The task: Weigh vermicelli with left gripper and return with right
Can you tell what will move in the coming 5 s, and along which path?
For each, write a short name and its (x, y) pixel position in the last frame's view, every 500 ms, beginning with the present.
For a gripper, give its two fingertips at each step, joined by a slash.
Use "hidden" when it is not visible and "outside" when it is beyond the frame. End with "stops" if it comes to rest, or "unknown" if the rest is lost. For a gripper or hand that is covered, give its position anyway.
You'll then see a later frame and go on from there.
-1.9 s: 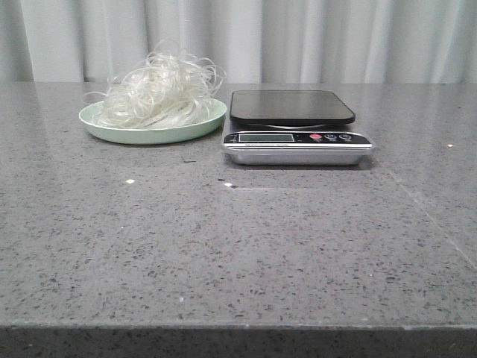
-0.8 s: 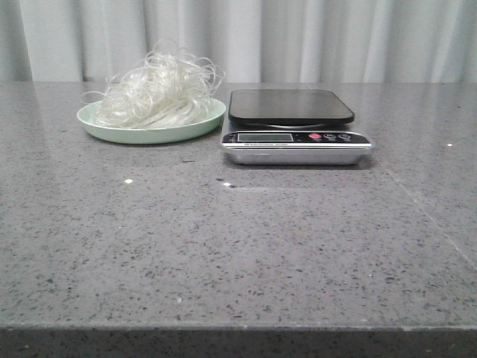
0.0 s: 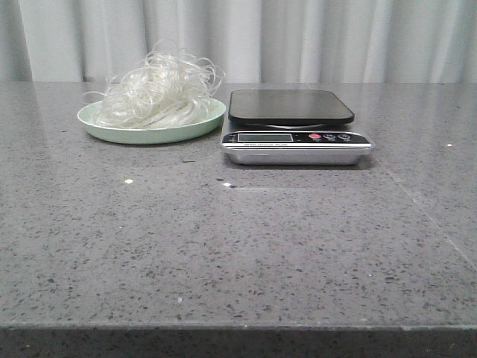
white vermicelli bundle: (159, 93) (159, 93) (159, 93) (157, 99) (160, 86) (200, 83) (239, 81) (278, 79) stops
left gripper: outside outside (69, 8)/(129, 11) (126, 87)/(179, 95) (139, 54)/(174, 69) outside outside outside outside outside outside

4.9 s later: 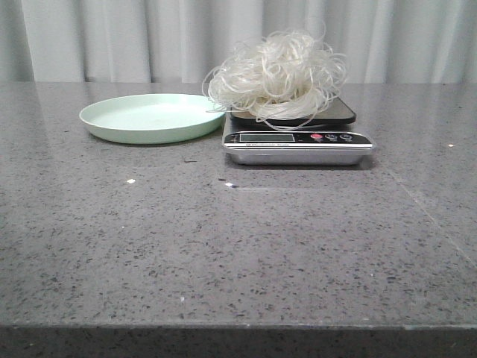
white vermicelli bundle: (278, 79) (278, 79) (278, 79) (278, 79) (278, 79) (278, 79) (278, 79) (273, 85) (210, 57) (155, 82) (150, 98)
right gripper: outside outside outside outside outside outside outside (268, 63)/(307, 64) outside (135, 54)/(160, 63) outside

